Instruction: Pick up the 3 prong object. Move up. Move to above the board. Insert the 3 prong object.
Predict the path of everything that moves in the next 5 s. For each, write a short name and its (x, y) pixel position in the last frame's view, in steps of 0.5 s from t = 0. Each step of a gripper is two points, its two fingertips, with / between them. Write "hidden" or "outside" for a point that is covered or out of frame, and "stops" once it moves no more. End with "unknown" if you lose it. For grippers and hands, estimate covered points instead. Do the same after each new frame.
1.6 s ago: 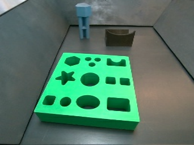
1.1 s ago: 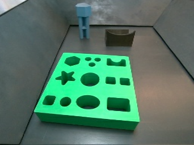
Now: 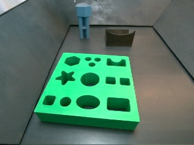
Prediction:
blue three-prong object: (84, 20) (84, 20) (84, 20) (84, 20) (86, 19) (85, 19) (84, 16) (80, 10) (74, 4) (76, 2) (81, 1)
gripper: (96, 1)/(77, 2) (95, 2)/(78, 4) (93, 4)/(76, 6) (92, 10)/(77, 13) (89, 11)/(82, 13) (87, 11)/(81, 13) (87, 10)/(80, 12) outside/(79, 1) outside outside outside

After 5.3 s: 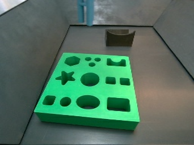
blue three-prong object: (86, 0) (95, 0) (98, 0) (99, 0) (98, 2) (98, 12) (96, 20) (94, 26) (93, 30) (93, 33) (93, 36)
gripper: outside outside outside outside outside outside (102, 8)/(89, 6) (100, 15)/(87, 12) (98, 21)/(86, 18) (97, 24)/(86, 21) (97, 27)/(86, 24)

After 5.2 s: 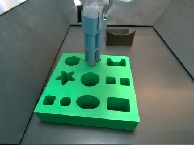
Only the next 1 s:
blue three-prong object: (93, 36) (92, 42) (93, 48)
gripper: (97, 27)/(86, 24) (96, 34)/(85, 30) (97, 40)/(86, 36)

